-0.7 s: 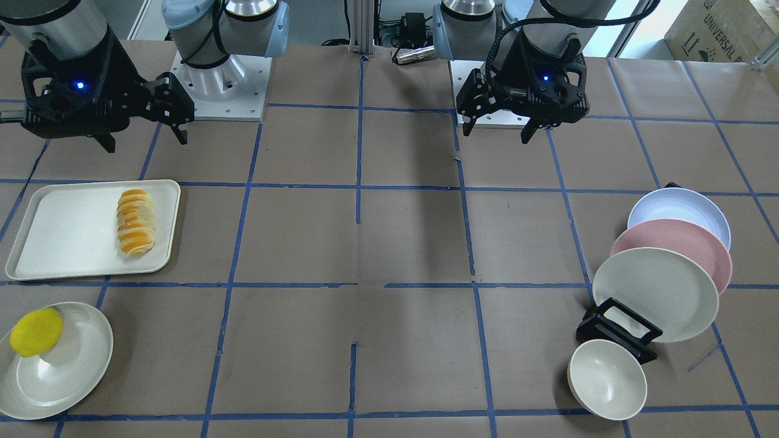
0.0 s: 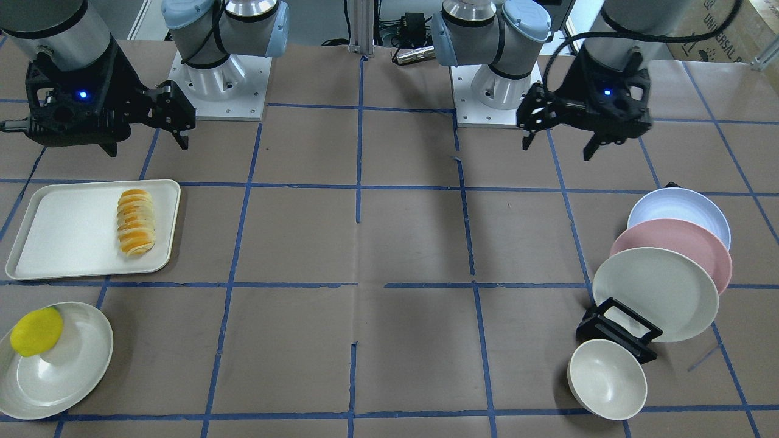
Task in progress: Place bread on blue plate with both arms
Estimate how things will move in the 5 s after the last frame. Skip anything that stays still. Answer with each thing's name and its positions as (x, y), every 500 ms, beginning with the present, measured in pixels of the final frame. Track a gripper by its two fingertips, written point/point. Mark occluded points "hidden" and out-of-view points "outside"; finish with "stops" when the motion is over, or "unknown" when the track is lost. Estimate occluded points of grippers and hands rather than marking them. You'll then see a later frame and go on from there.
orange striped bread: (136, 221) (136, 221) (136, 221) (136, 221) (136, 221) (136, 221) (136, 221) (136, 221) (131, 219) (122, 213) (113, 208)
light blue plate: (679, 226) (679, 226) (679, 226) (679, 226) (679, 226) (680, 226) (682, 225) (702, 204) (671, 193) (600, 191) (530, 189)
robot's left gripper: (584, 157)/(529, 147) (697, 167)/(646, 152) (751, 182)/(705, 163) (754, 217)/(717, 197) (731, 242)/(698, 222) (722, 252)/(697, 237) (724, 248)/(720, 245) (755, 233)/(752, 231) (762, 180)/(759, 179) (722, 170)/(719, 168) (604, 198)/(601, 197)
robot's right gripper: (184, 146)/(119, 153) (167, 163)/(103, 175) (149, 189)/(97, 202) (159, 202)/(112, 214) (163, 213)/(118, 226) (155, 220)/(110, 234) (157, 223)/(113, 238) (157, 229)/(115, 244) (165, 225)/(126, 238) (157, 228)/(138, 234) (134, 228)/(134, 228)

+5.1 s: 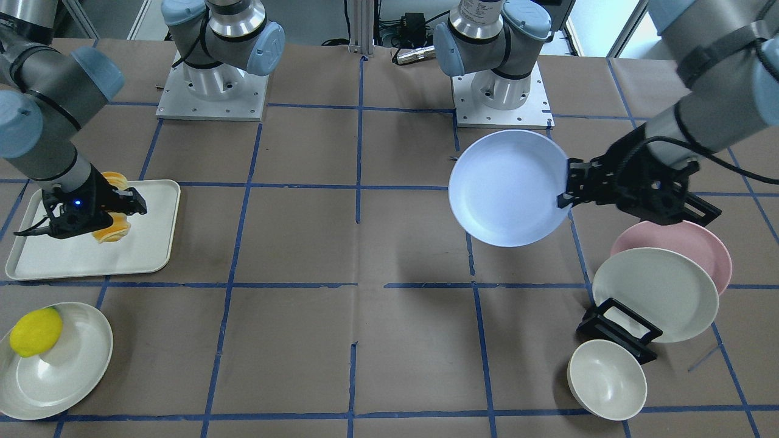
orange striped bread: (111, 207) (135, 197) (159, 186) (190, 182) (262, 209) (304, 255) (336, 287) (347, 284) (357, 280) stops
light blue plate: (510, 189) (458, 219) (405, 250) (360, 276) stops
robot's left gripper: (566, 204)/(563, 203) (452, 233)/(449, 232) (407, 257)/(391, 256) (470, 259)/(424, 255) (573, 208)/(522, 200) (604, 163)/(549, 159) (596, 171)/(542, 170) stops
robot's right gripper: (123, 226)/(123, 226) (75, 227)/(75, 227) (112, 209)/(112, 209) (200, 204)/(200, 204) (266, 232)/(266, 232) (310, 304)/(310, 304) (343, 300)/(343, 300) (356, 281)/(355, 281) (368, 275)/(348, 276) (380, 273)/(336, 274) (361, 265)/(312, 267)

